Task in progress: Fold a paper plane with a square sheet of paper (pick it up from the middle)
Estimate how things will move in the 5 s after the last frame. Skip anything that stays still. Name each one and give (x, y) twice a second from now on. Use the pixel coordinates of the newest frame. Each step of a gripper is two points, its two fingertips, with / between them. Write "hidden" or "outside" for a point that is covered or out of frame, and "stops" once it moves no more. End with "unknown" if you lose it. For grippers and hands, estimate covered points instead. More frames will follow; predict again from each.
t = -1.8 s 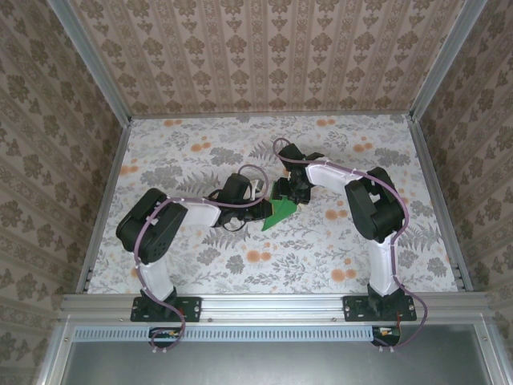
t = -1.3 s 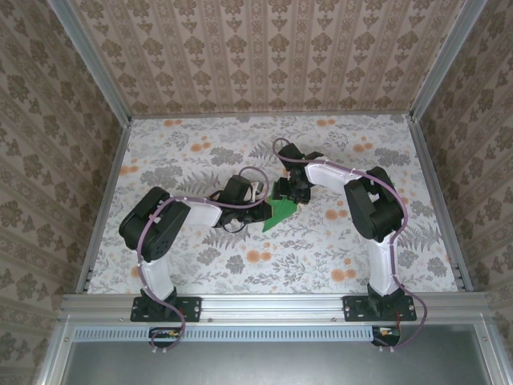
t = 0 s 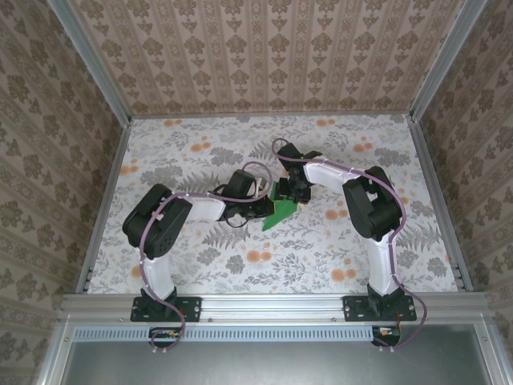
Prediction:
robot's right gripper: (282, 202)/(297, 204) (282, 202)/(297, 204) (285, 196)/(299, 199) (276, 204)/(277, 204) (277, 211)/(278, 211) (284, 201)/(284, 201) (274, 200)/(275, 200) (288, 186)/(288, 186) (300, 175)/(300, 175) (280, 199)/(280, 199) (299, 178)/(299, 178)

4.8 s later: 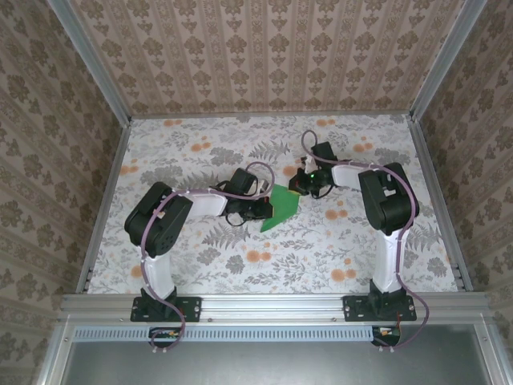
robot's left gripper: (271, 216)/(271, 216) (271, 215)/(271, 215) (271, 215)/(271, 215) (267, 207)/(270, 207) (273, 215)/(275, 214) (268, 224)/(271, 224) (267, 227)/(270, 226) (263, 231)/(263, 231) (261, 226)/(261, 226) (272, 213)/(273, 213) (273, 217)/(273, 217)
robot's right gripper: (289, 189)/(289, 189) (298, 173)/(298, 174) (277, 201)/(278, 201) (279, 204)/(279, 205) stops

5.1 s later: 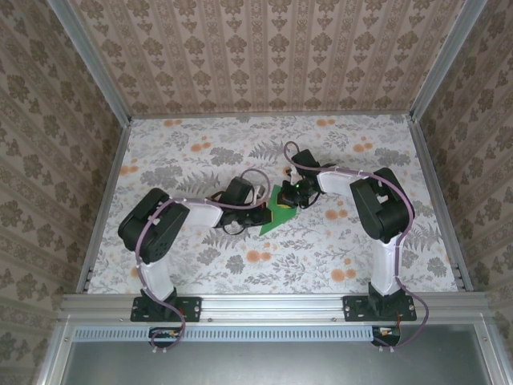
robot's left gripper: (271, 220)/(271, 220) (260, 234)/(260, 234) (264, 221)/(264, 221) (263, 221)/(264, 221) (264, 221)/(264, 221) (267, 223)/(267, 223) (266, 225)/(266, 225) (265, 224)/(267, 223) (245, 190)/(263, 184) (214, 199)/(237, 189) (212, 199)/(234, 189)
robot's right gripper: (279, 205)/(279, 205) (279, 205)/(279, 205) (277, 204)/(277, 204) (273, 202)/(273, 202) (270, 213)/(270, 214) (270, 213)/(271, 214) (277, 200)/(277, 200) (296, 178)/(296, 178) (291, 185)/(300, 191) (279, 196)/(287, 202) (274, 194)/(281, 200)

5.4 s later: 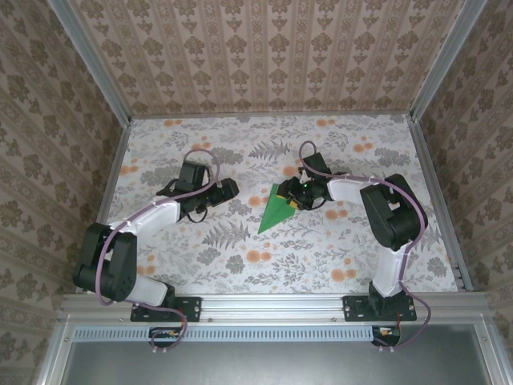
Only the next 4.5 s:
green folded paper: (278, 205) (277, 207) (274, 199) (269, 174) (261, 158) (255, 159) (249, 164) (223, 179) (230, 187) (236, 195)
robot's left gripper: (212, 201)/(234, 190) (212, 202)/(234, 191) (214, 204)/(234, 191) (227, 194)/(242, 180) (245, 186)/(254, 174) (250, 173)/(252, 168) (246, 176)/(247, 176) (216, 187)/(217, 187) (232, 195)/(245, 199) (200, 188)/(224, 181)
robot's right gripper: (278, 196)/(287, 203) (272, 192)/(280, 199) (270, 200)/(273, 203) (266, 177)/(266, 177) (257, 151)/(257, 152) (254, 156)/(254, 157) (260, 162)/(266, 171) (282, 162)/(298, 170) (301, 173)/(317, 184) (265, 191)/(279, 195)

